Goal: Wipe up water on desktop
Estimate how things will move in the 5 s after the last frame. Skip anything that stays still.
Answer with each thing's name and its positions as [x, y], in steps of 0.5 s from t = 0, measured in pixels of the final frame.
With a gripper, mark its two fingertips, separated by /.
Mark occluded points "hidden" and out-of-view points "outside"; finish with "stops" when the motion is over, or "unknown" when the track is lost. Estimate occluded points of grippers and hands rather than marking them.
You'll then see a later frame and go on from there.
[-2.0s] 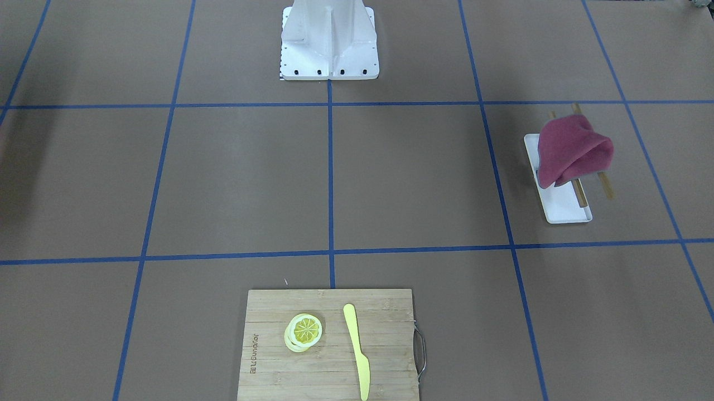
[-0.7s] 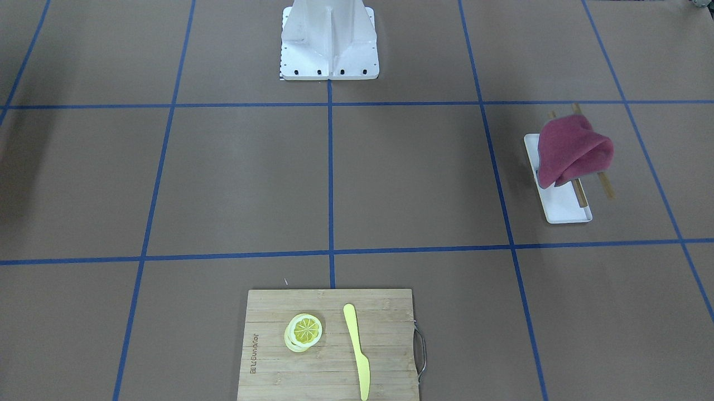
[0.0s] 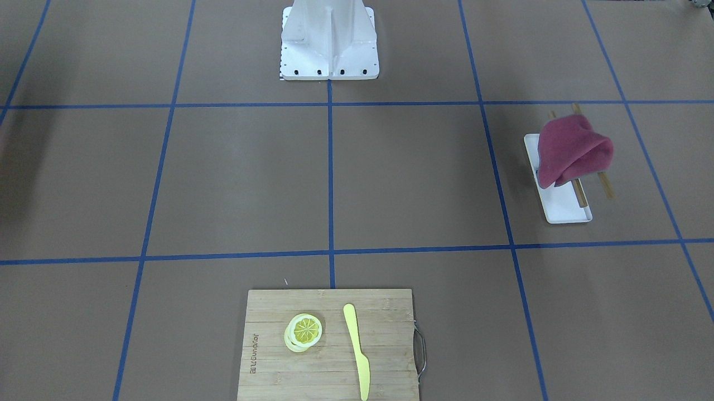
pink cloth: [572, 150] [572, 150] [572, 150] [572, 150] [572, 150] [571, 151] [566, 152] [528, 160] [473, 159] [410, 152] [347, 146]
robot's left gripper: outside/[680, 127] [658, 130]/[624, 126] [619, 136]/[586, 131] [613, 142]/[581, 138] [610, 146]/[585, 144] [596, 145]/[592, 145] [585, 141]/[585, 141] [557, 144]/[557, 144] [491, 117]/[491, 117] [424, 124]/[424, 124] [362, 120]/[362, 120]
robot's right gripper: outside outside outside outside outside outside outside outside outside [20, 146]/outside [92, 137]/[54, 171]

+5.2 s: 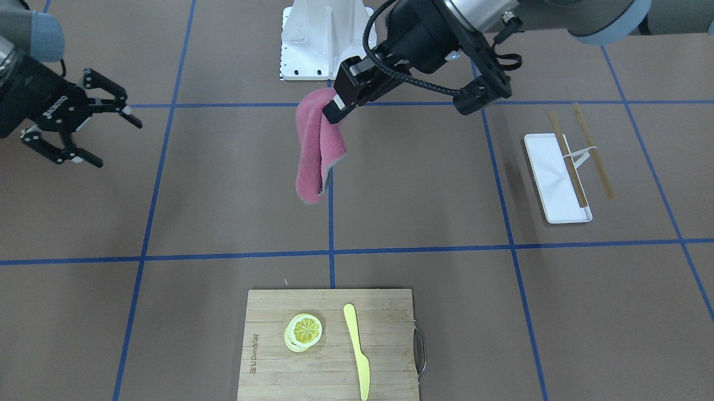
pink cloth: [319, 144] [291, 134] [278, 127] [276, 121] [271, 127] [270, 135] [276, 126] [281, 110] [283, 102] [284, 95] [267, 98]
robot's left gripper: [334, 115]/[334, 115] [297, 104]/[296, 104] [279, 92]/[279, 92] [273, 88]/[273, 88] [272, 87]/[272, 87] [274, 101]/[274, 101] [278, 88]/[277, 88] [286, 72]/[285, 72] [282, 62]/[282, 62] stops
robot's right gripper: [138, 127]/[101, 163] [233, 105]/[197, 142] [279, 96]/[243, 132] [297, 92]/[263, 127] [296, 81]/[262, 116] [303, 72]/[267, 108] [307, 66]/[272, 101] [307, 64]/[273, 99] [307, 66]/[275, 98] [304, 74]/[284, 94] [293, 82]/[292, 83]

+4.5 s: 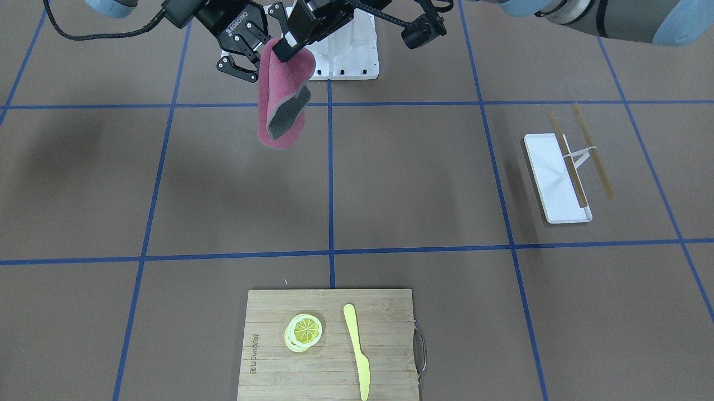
pink cloth: [284, 95] [266, 98] [248, 102] [217, 116] [169, 143] [187, 154] [225, 159] [240, 167] [180, 178] [166, 177] [225, 167]
robot's left gripper: [281, 55]/[281, 55] [282, 58]/[282, 58] [298, 65]/[288, 66] [372, 91]/[348, 89] [493, 136]/[471, 132] [584, 158]/[562, 153] [664, 172]/[633, 166] outside/[692, 170] outside stops
robot's right gripper: [304, 75]/[284, 93] [293, 82]/[292, 83] [275, 86]/[274, 87] [218, 105]/[217, 106] [168, 133]/[166, 133] [207, 156]/[206, 157] [258, 146]/[257, 146] [255, 147]/[254, 148] [169, 160]/[168, 160] [151, 160]/[149, 160] [240, 145]/[239, 145]

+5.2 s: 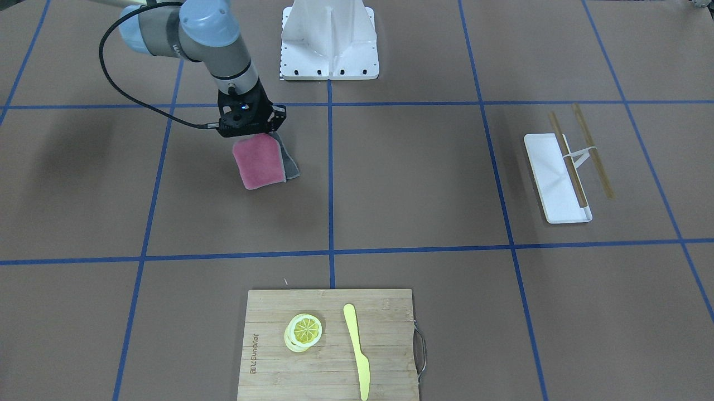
pink cloth: [264, 160] [242, 165] [165, 161] [80, 156] [0, 151] hidden hidden hidden hidden hidden hidden
robot's right gripper: [270, 140]/[268, 140] [250, 144]/[249, 144] [165, 148]/[164, 148] [94, 143]/[93, 143] outside outside outside outside outside outside outside

